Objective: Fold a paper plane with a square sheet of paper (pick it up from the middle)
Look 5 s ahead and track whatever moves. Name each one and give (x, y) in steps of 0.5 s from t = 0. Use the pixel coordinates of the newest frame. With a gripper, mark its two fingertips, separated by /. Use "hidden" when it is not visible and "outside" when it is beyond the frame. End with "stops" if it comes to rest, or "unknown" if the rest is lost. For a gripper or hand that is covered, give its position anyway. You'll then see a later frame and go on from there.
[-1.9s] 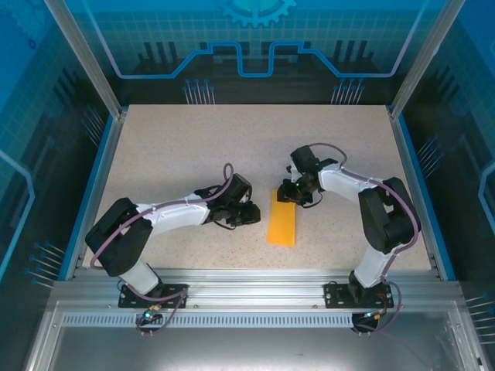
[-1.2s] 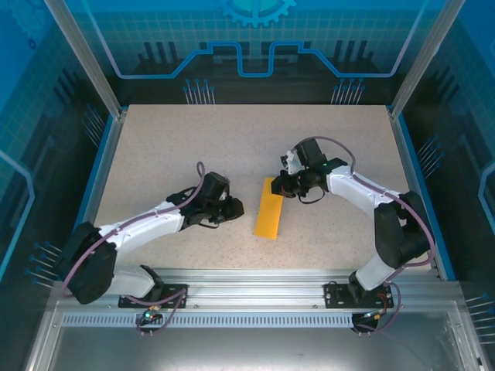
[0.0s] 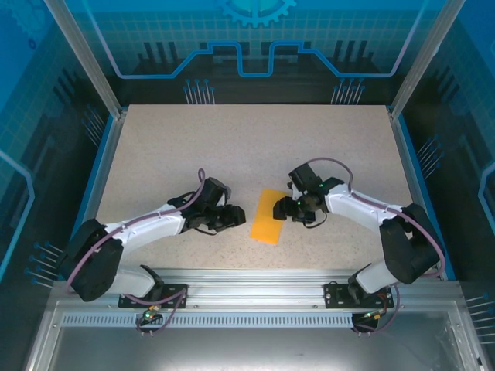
robot's left gripper: (234, 224)/(244, 220) (239, 231)/(249, 228) (241, 231)/(251, 228) (241, 231)/(251, 228) (242, 230)/(252, 227) (244, 231)/(255, 228) (246, 233)/(256, 231) (248, 234)/(258, 232) (250, 234)/(260, 231) (255, 227)/(265, 224) (258, 221)/(269, 218)
robot's right gripper: (277, 217)/(293, 219) (273, 223)/(284, 227) (271, 224)/(282, 228) (272, 221)/(282, 224) (272, 221)/(282, 225) (273, 221)/(284, 225) (271, 218)/(280, 221) (270, 220)/(279, 223) (270, 220)/(279, 223) (275, 221)/(285, 224) (279, 221)/(289, 224)

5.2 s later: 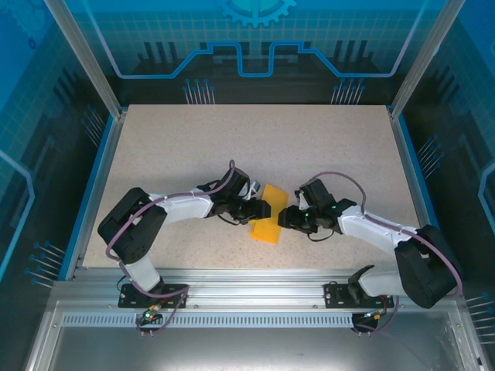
robot's left gripper: (261, 220)/(271, 217) (260, 220)/(270, 217) (263, 214)/(272, 210) (264, 213)/(273, 207) (264, 213)/(273, 208) (263, 214)/(272, 209) (264, 212)/(273, 207) (264, 212)/(273, 207) (264, 213)/(273, 207) (260, 212)/(270, 206) (244, 209)/(255, 204)
robot's right gripper: (280, 222)/(290, 225) (280, 219)/(295, 220) (279, 227)/(294, 223) (252, 238)/(267, 228) (251, 237)/(266, 227) (255, 234)/(264, 228) (251, 236)/(265, 227) (255, 234)/(267, 226) (260, 231)/(264, 228) (263, 232)/(263, 232) (271, 230)/(271, 230)

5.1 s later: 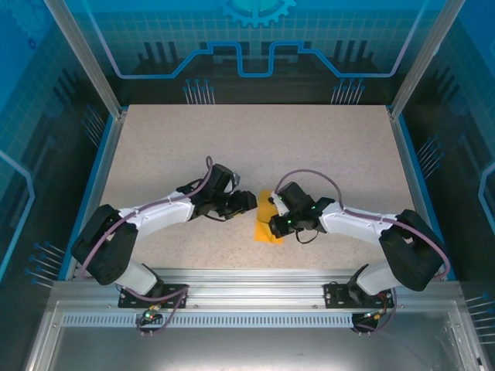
robot's left gripper: (244, 211)/(256, 206) (258, 222)/(267, 220) (262, 228)/(271, 226) (266, 226)/(274, 224) (270, 226)/(278, 224) (271, 224)/(280, 222) (271, 223)/(280, 221) (271, 221)/(280, 219) (273, 216)/(282, 213) (272, 219)/(280, 216) (272, 220)/(279, 216)
robot's right gripper: (272, 228)/(272, 228) (279, 223)/(279, 223) (280, 223)/(280, 223) (280, 221)/(281, 221) stops

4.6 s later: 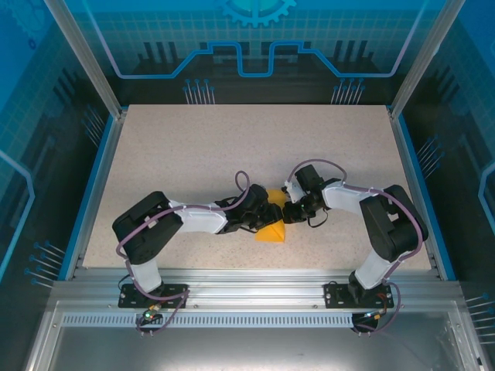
robot's left gripper: (272, 219)/(280, 216) (269, 222)/(277, 218) (267, 222)/(276, 218) (269, 219)/(278, 214) (270, 217)/(278, 212) (270, 219)/(273, 218) (270, 219)/(273, 217) (272, 219)/(272, 219) (270, 223)/(270, 222) (271, 221)/(271, 221) (273, 220)/(276, 218)

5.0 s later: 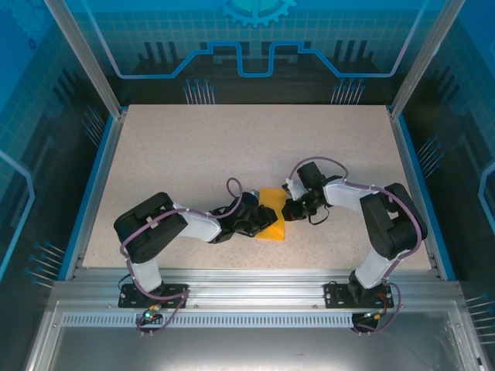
robot's right gripper: (284, 218)/(284, 218) (284, 218)/(284, 218) (286, 211)/(289, 211) (278, 230)/(278, 230) (279, 235)/(280, 235) (282, 234)/(283, 234) (279, 231)/(280, 231) (282, 236)/(284, 236) (286, 241)/(287, 241) (282, 233)/(284, 234) (281, 241)/(283, 241)

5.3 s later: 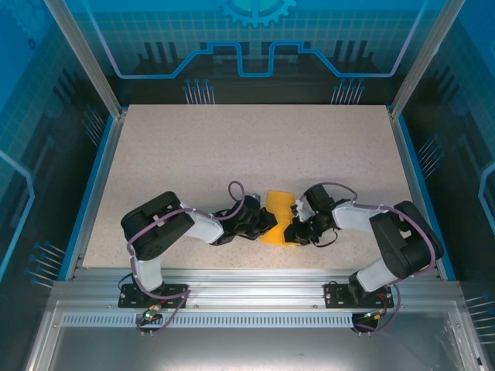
robot's left gripper: (274, 223)/(276, 222) (271, 219)/(273, 218) (268, 216)/(270, 215) (257, 209)/(259, 208) (282, 220)/(283, 220) (282, 231)/(282, 231) (280, 232)/(281, 232) (275, 223)/(275, 223) (269, 217)/(270, 217) (259, 208)/(260, 208) (279, 220)/(279, 220)

